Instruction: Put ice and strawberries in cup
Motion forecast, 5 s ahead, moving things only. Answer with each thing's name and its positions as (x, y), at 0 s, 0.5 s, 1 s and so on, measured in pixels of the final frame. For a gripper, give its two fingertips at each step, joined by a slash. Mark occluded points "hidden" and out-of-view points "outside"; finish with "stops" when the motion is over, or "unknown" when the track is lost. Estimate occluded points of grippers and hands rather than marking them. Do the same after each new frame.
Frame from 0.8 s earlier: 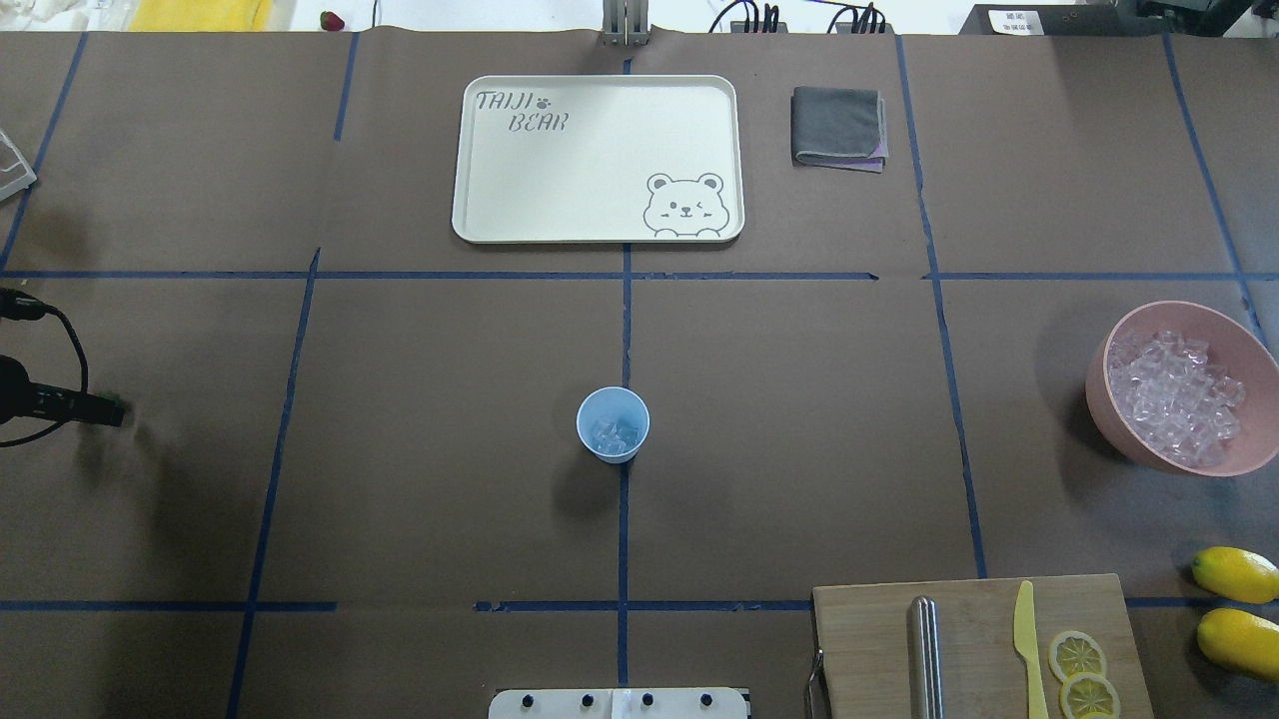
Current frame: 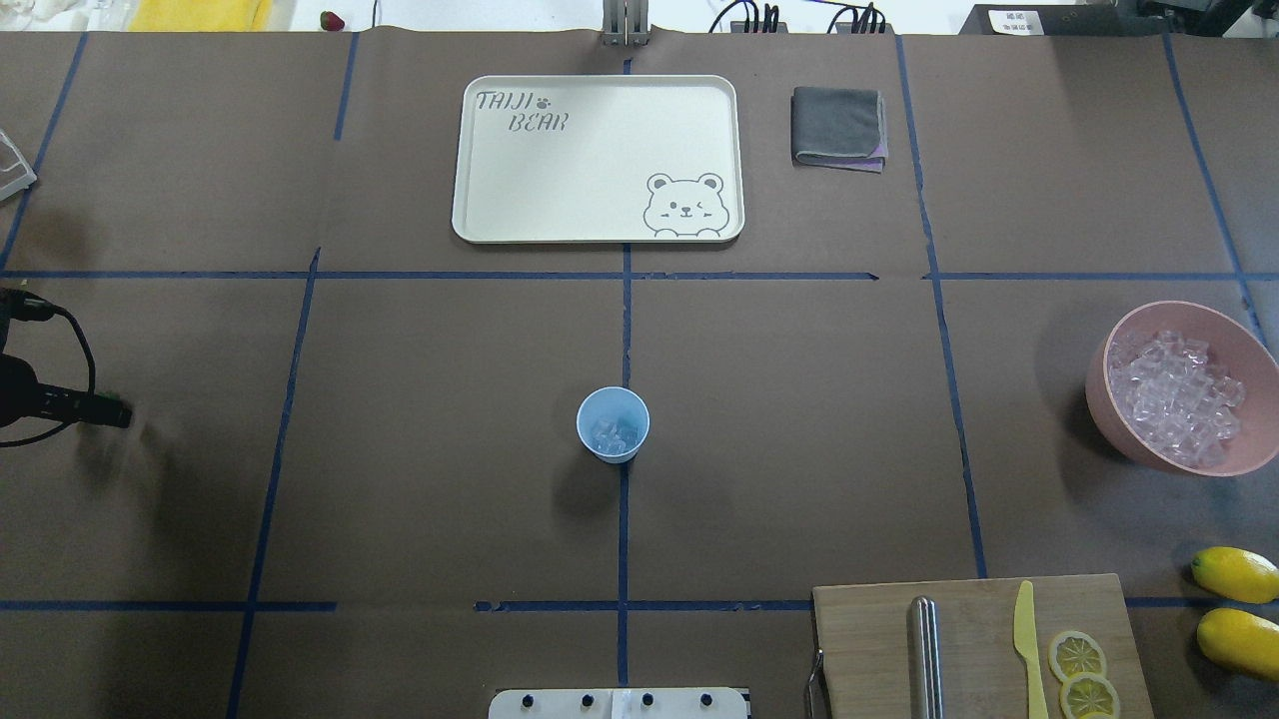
red strawberry: (112, 409) hidden (112, 408) (106, 379) hidden hidden hidden hidden hidden hidden hidden
robot's left gripper: (73, 408)/(128, 416) (80, 406)/(132, 414) (91, 410)/(117, 413) (93, 390)/(116, 393) (112, 362)/(139, 364) (224, 330)/(256, 330) (431, 395)/(464, 392) (596, 409)/(627, 404) (618, 409)/(647, 404) (599, 417)/(627, 412) (584, 421)/(643, 411)

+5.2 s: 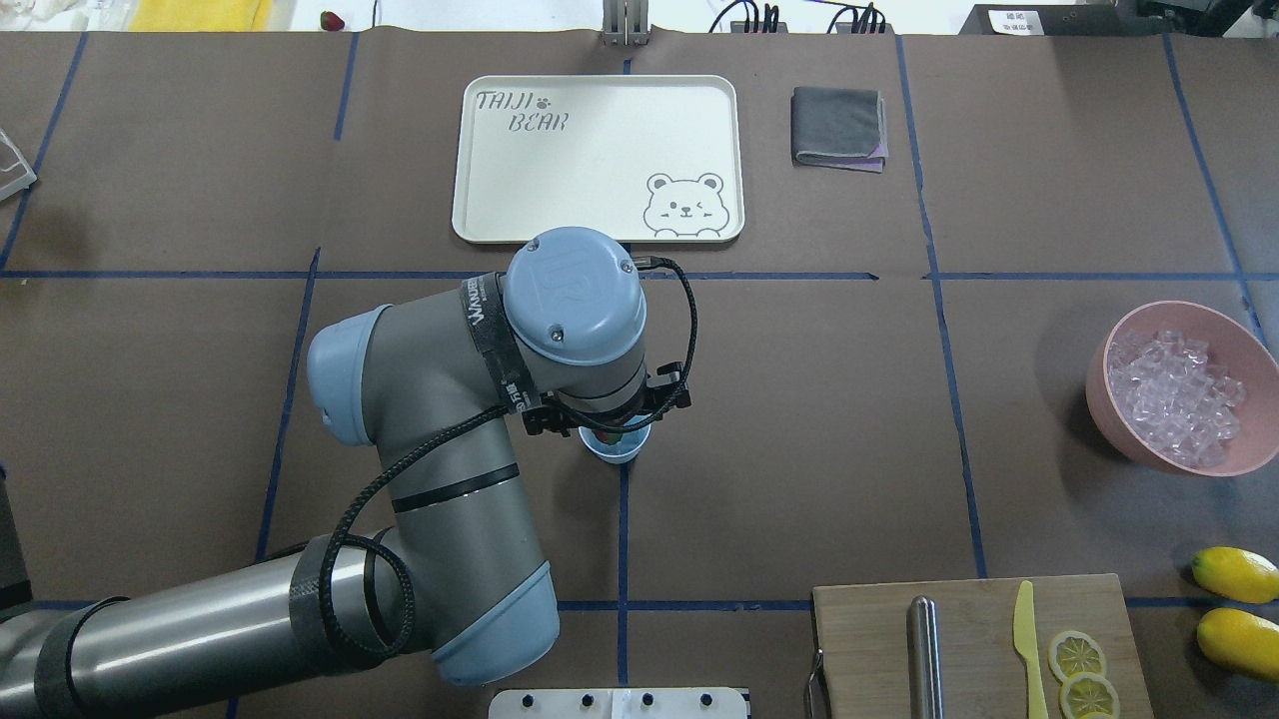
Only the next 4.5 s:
robot's left gripper: (574, 422)/(653, 409) (517, 416)/(604, 411) (294, 336)/(379, 353) (7, 264)/(87, 292) outside outside outside outside stops

